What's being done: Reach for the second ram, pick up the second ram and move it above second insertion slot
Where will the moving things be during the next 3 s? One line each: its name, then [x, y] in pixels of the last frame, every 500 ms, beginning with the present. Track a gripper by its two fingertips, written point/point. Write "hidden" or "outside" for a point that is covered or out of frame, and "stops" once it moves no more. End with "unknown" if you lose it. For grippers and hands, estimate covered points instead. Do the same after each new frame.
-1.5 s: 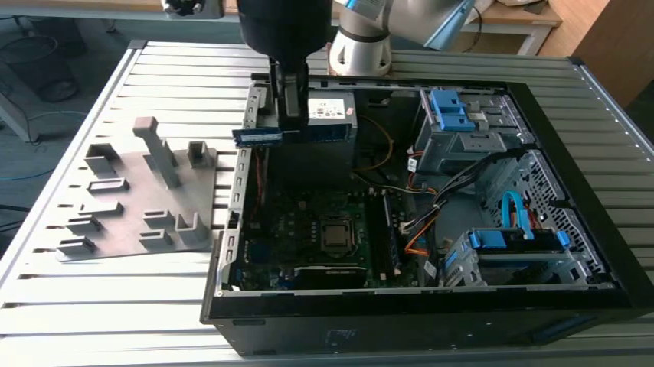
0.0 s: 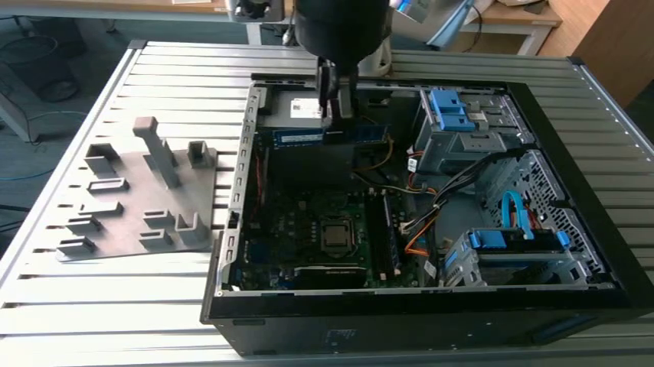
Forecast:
blue RAM stick: [331, 136] [342, 138] [351, 141] [352, 146] stops
gripper: [330, 138]/[331, 140] [342, 138]/[343, 141] [350, 142]/[350, 144] [351, 148]/[351, 151] stops

